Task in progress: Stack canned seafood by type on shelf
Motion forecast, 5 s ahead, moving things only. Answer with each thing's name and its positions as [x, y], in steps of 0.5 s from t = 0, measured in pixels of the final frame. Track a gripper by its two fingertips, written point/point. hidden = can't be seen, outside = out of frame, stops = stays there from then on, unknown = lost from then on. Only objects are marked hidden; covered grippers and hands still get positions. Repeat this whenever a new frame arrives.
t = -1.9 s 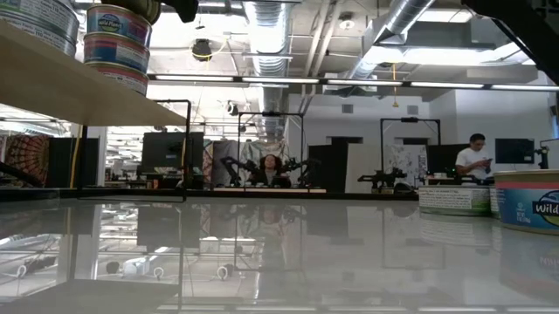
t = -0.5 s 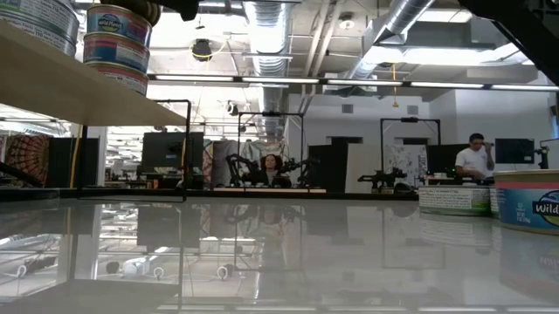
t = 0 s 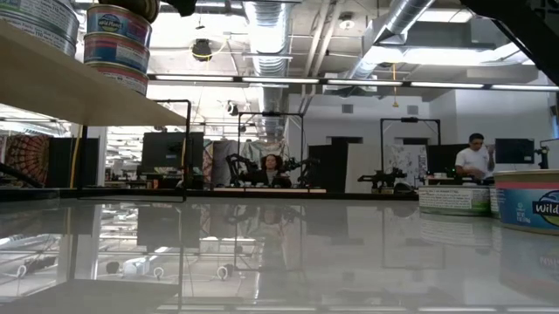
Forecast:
blue and pink seafood can: [129, 3] [128, 3] [140, 7] [209, 177] [242, 179] [245, 179] [237, 179] [236, 169] [245, 145] [250, 106] [242, 24]
robot's left gripper: outside outside outside outside outside outside outside outside outside outside outside/[154, 0]
robot's right gripper: outside outside outside outside [269, 73]/[268, 75] [263, 123]/[252, 122] [243, 161]/[230, 154] [239, 168]/[231, 165] [250, 170]/[244, 171] [257, 96]/[255, 107] [249, 5]/[245, 32]

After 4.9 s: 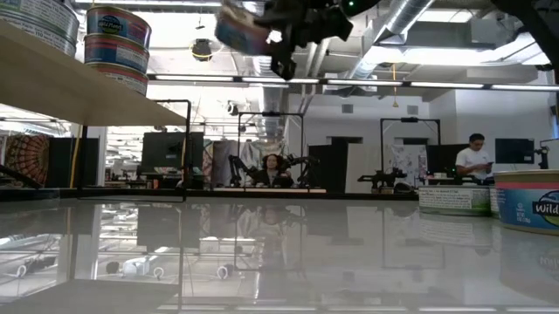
blue and pink seafood can: [245, 30] [234, 1] hidden hidden hidden hidden hidden [139, 1] [133, 3] [127, 3] [122, 3]
robot's left gripper: outside outside/[159, 2] outside outside outside outside outside outside outside stops
robot's right gripper: [255, 22]/[251, 47] outside/[230, 6] outside outside outside outside outside outside [167, 7]/outside [161, 9]/outside [157, 4]/outside

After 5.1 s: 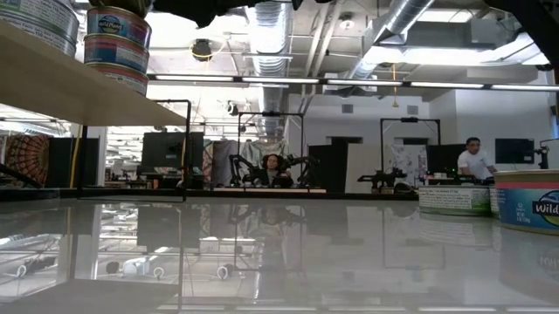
robot's right gripper: [157, 4]/outside [158, 5]/outside outside outside outside outside outside outside outside [300, 17]/[303, 37] [423, 88]/[418, 105]

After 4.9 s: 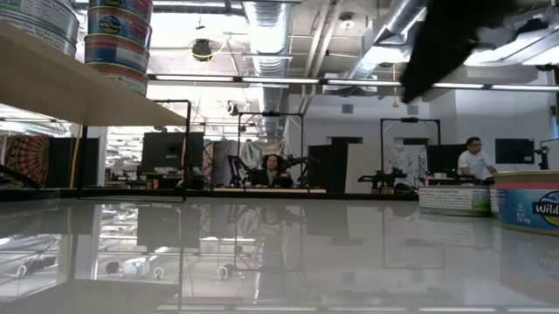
blue and pink seafood can: [543, 201] [543, 201] [511, 201] [431, 200] [428, 200] [428, 200] [426, 198] [424, 197] [418, 195] stops
green and white tuna can: hidden hidden hidden [465, 215] [447, 215] [447, 215] [420, 210] [389, 206] [347, 201] [321, 191] [316, 176]
robot's right gripper: [400, 82]/[399, 99] outside/[557, 132] outside/[524, 180] [371, 159]/[369, 144] [450, 78]/[407, 79] [482, 187]/[447, 158] [488, 197]/[484, 194] [438, 200]/[436, 198] [349, 191]/[349, 189] [327, 201]/[327, 200] [333, 205]/[333, 203]

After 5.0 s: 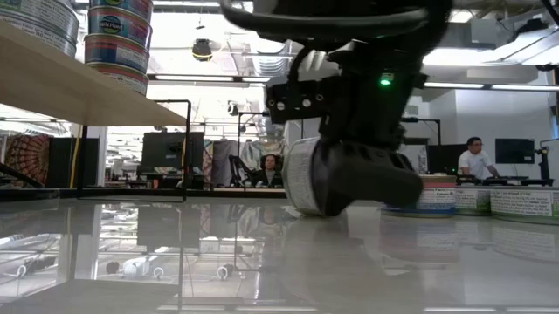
green and white tuna can: [316, 176] [311, 175] [312, 175] [312, 175] [312, 175] [291, 116] [265, 41] hidden hidden hidden hidden
robot's right gripper: [334, 207]/[333, 205] [348, 128]/[341, 121] [328, 120]/[300, 113] [330, 110]/[297, 119] [340, 151]/[302, 155] [334, 157]/[319, 161] [287, 56]/[280, 83] outside outside outside outside

